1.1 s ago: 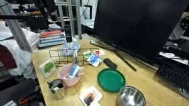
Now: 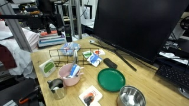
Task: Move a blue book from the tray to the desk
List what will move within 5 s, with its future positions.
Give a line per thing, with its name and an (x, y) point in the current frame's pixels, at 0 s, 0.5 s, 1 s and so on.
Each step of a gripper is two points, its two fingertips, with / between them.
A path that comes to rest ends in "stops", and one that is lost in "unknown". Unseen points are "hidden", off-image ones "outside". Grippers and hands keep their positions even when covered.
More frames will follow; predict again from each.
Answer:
small blue and white book: (76, 57) (76, 57) (76, 57) (76, 57) (76, 57) (76, 57) (76, 57) (76, 58) (78, 51) (71, 37) (63, 37)
gripper: (60, 35)/(50, 33) (66, 44)/(56, 43) (66, 44)/(56, 43) (73, 47)/(63, 48) (79, 53)/(69, 54) (81, 55)/(72, 55) (80, 56)/(76, 56) (78, 56)/(77, 56) (79, 48)/(78, 48) (73, 34)/(72, 34) (60, 27)/(58, 27)

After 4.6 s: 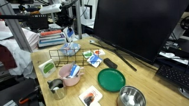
small blue and white book: (69, 34) (62, 38) (54, 42) (50, 47) (53, 52) (56, 56) (56, 55) stops
gripper: (71, 31)/(70, 31) (57, 27)/(55, 27) (50, 35)/(48, 35) (52, 45)/(51, 44) (58, 48)/(56, 48) (59, 50)/(57, 50) (62, 50)/(55, 49) (67, 43)/(57, 42) (74, 37)/(64, 36) (83, 36)/(75, 33) (84, 40)/(79, 36)

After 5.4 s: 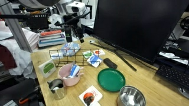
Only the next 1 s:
gripper: (83, 42)/(78, 37) (82, 44)/(78, 38) (79, 45)/(76, 39)

